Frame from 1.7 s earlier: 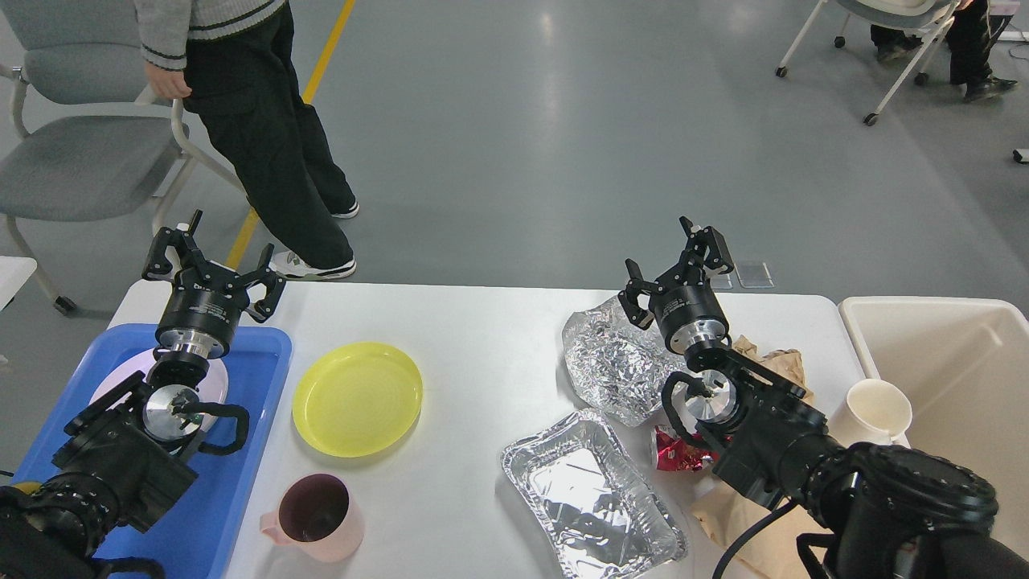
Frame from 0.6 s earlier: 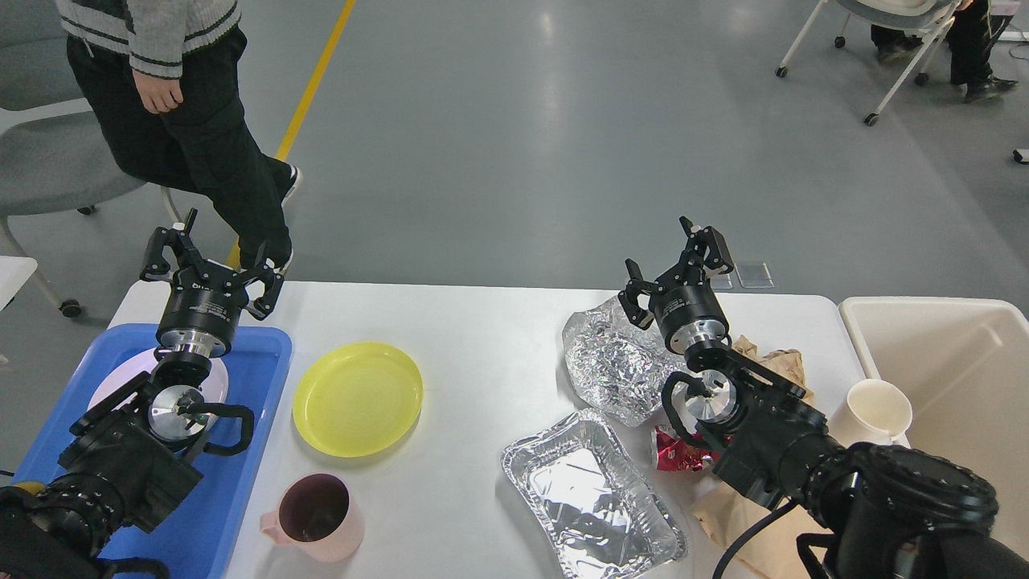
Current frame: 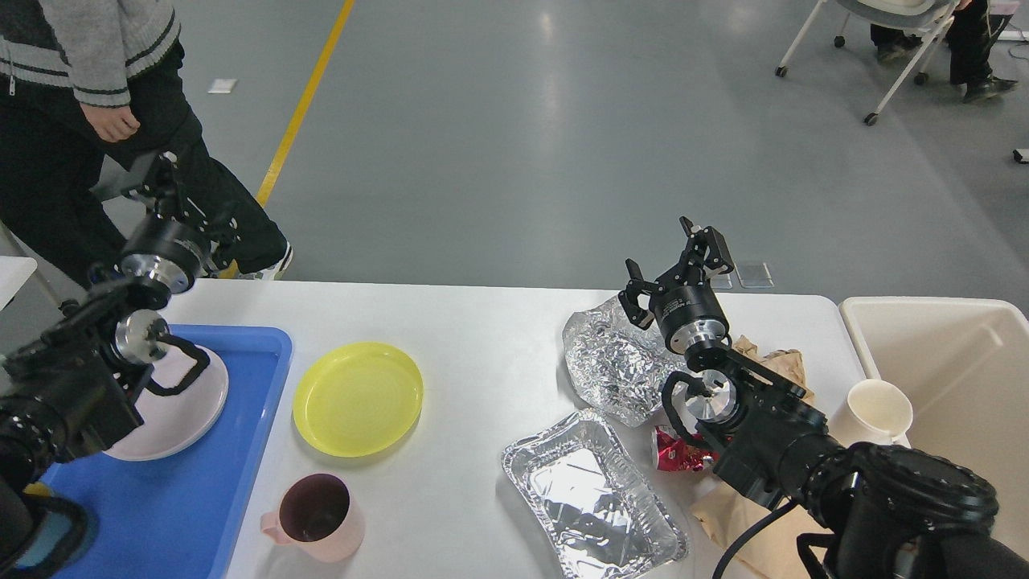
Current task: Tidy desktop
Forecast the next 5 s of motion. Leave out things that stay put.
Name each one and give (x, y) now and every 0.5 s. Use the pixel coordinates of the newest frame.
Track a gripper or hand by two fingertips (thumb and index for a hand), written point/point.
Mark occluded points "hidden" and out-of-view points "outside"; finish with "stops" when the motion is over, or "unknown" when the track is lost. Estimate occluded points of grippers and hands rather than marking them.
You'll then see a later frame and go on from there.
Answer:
person's hand: (138, 125)/(125, 140) (110, 204)/(94, 222) (71, 228)/(55, 246) (40, 199)/(27, 214) outside outside outside outside outside outside outside
robot's left gripper: (187, 155)/(232, 205) outside/(279, 46) (437, 123)/(378, 134) (416, 321)/(350, 324) (411, 336)/(343, 335) (411, 342)/(343, 341) (411, 354)/(344, 353) (415, 386)/(347, 387) (345, 460)/(274, 444) (286, 482)/(222, 451) (302, 503)/(240, 474)

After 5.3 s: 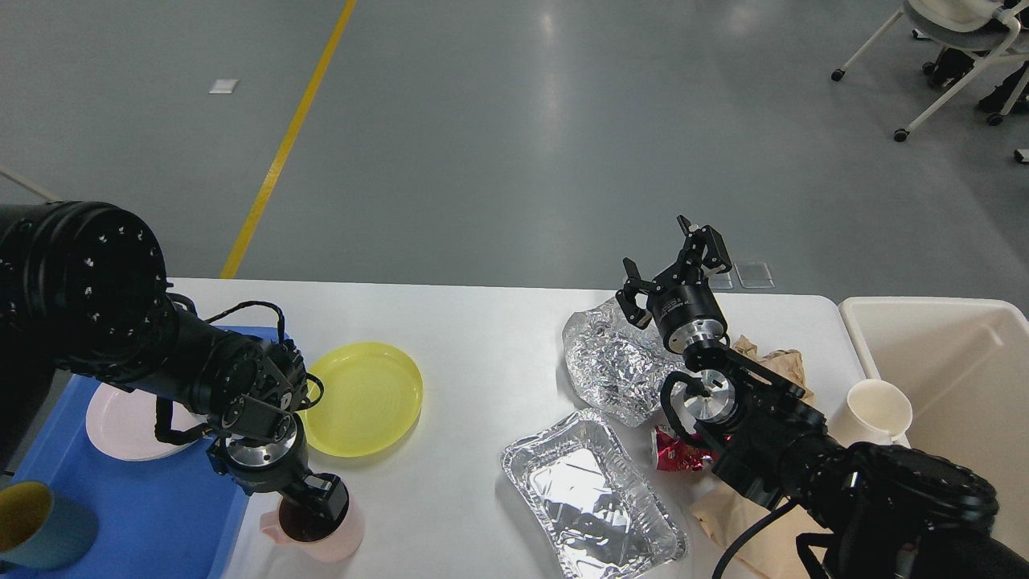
pink mug: (317, 518) (317, 518) (313, 519) (309, 519) (296, 515) (253, 464) (185, 477) (138, 516) stops
robot's left gripper: (316, 510)/(254, 484) (306, 514)/(244, 489) (304, 519)/(246, 497) (281, 513)/(276, 510) (276, 507)/(276, 507) (238, 468)/(238, 468) (118, 465)/(118, 465) (112, 516)/(111, 516) (152, 520)/(69, 511) (114, 497)/(23, 486) (260, 408)/(183, 411)

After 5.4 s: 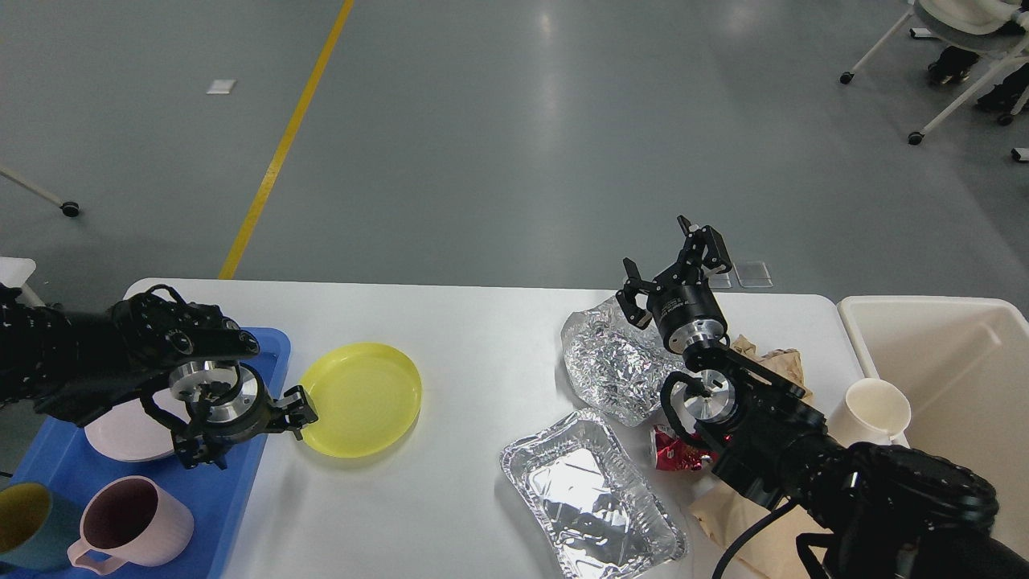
yellow plate: (357, 399) (357, 399) (357, 399) (357, 399) (357, 399) (355, 402) (339, 396) (297, 373) (256, 351) (166, 368) (154, 389)
robot's left gripper: (290, 434)/(221, 458) (314, 424)/(261, 465) (315, 432)/(272, 470) (308, 430)/(282, 455) (307, 439)/(293, 452) (301, 444)/(299, 446) (303, 447)/(303, 447) (306, 389)/(306, 389) (179, 373)/(179, 373) (77, 407)/(77, 407) (75, 426)/(66, 433)

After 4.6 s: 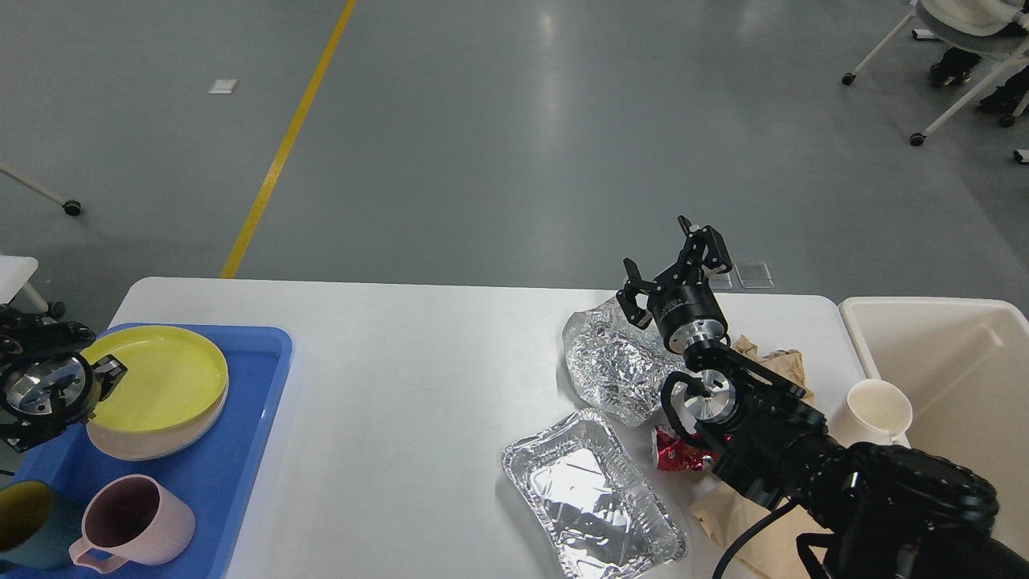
yellow plate: (153, 378) (154, 393) stops
robot's left gripper: (75, 416)/(75, 416) (86, 417)/(65, 434) (112, 394)/(49, 444) (178, 328)/(133, 382) (225, 288)/(204, 349) (240, 206)/(275, 261) (227, 200)/(275, 247) (204, 195)/(259, 235) (225, 208)/(280, 246) (221, 204)/(277, 241) (275, 230)/(333, 261)

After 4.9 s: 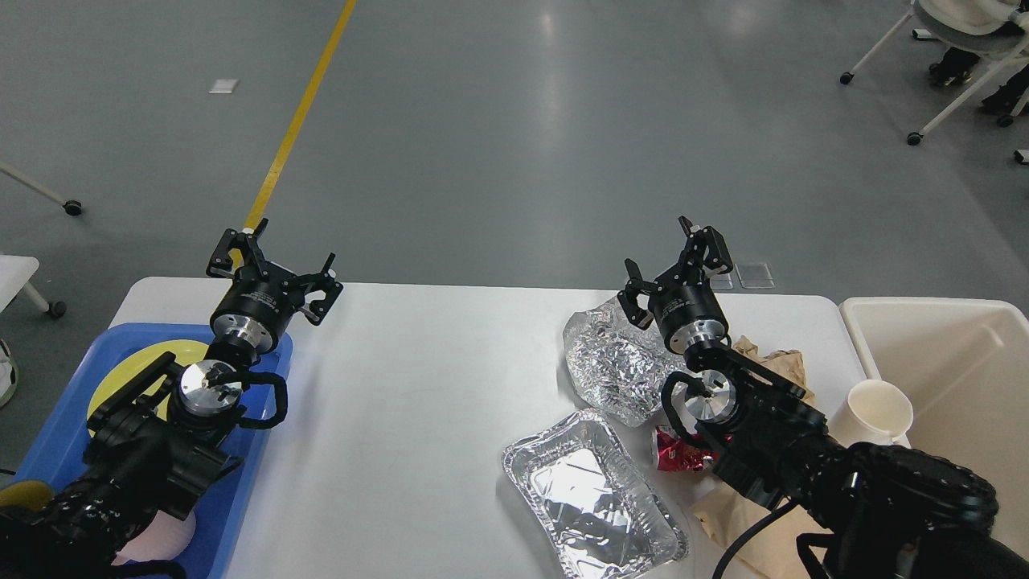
robot's right gripper: (676, 216)/(628, 255) (676, 216)/(628, 255) (676, 216)/(628, 255) (676, 216)/(628, 255) (676, 216)/(628, 255) (659, 156)/(609, 199) outside/(556, 56) (586, 97)/(615, 153) (596, 171)/(648, 216) (581, 271)/(644, 316) (572, 430)/(654, 448)

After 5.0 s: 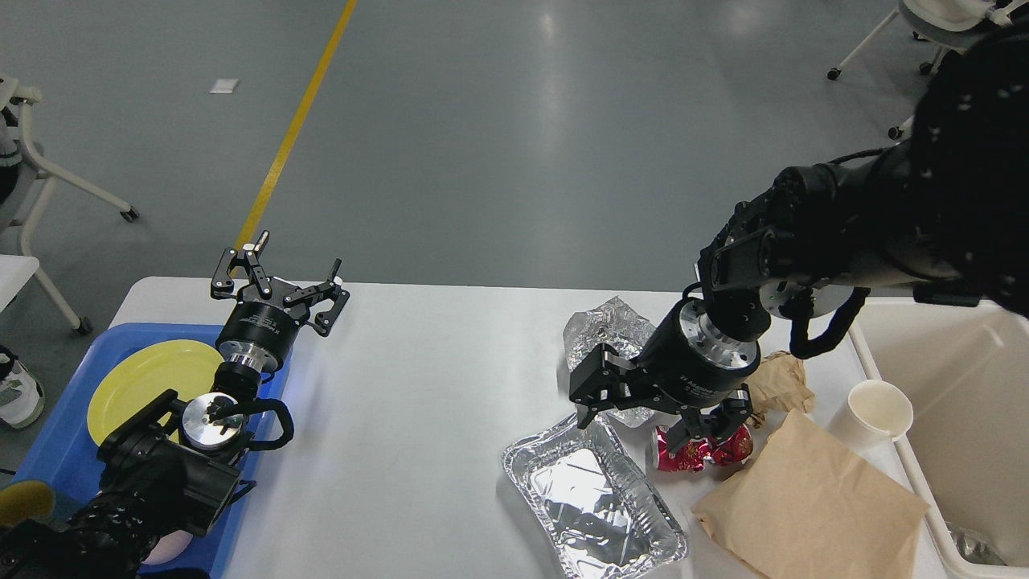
flat brown paper bag: (809, 505) (809, 505) (809, 505) (809, 505) (809, 505) (805, 500) (800, 494) (814, 490) (823, 506) (807, 446) (748, 317)
crushed red can: (701, 445) (701, 445) (701, 445) (701, 445) (701, 445) (697, 440) (691, 431) (687, 425) (696, 438) (701, 444) (703, 445)
white paper cup: (870, 417) hidden hidden (870, 417) (870, 417) (870, 417) (870, 417) (894, 417) (913, 439) hidden hidden
robot's right gripper: (570, 431)/(651, 449) (663, 408)/(744, 432) (734, 419)/(814, 455) (802, 482)/(883, 524) (865, 517)/(945, 573) (852, 509)/(913, 571) (831, 519)/(849, 543) (852, 540)/(852, 540) outside (882, 468)/(882, 468) (809, 318)/(809, 318)

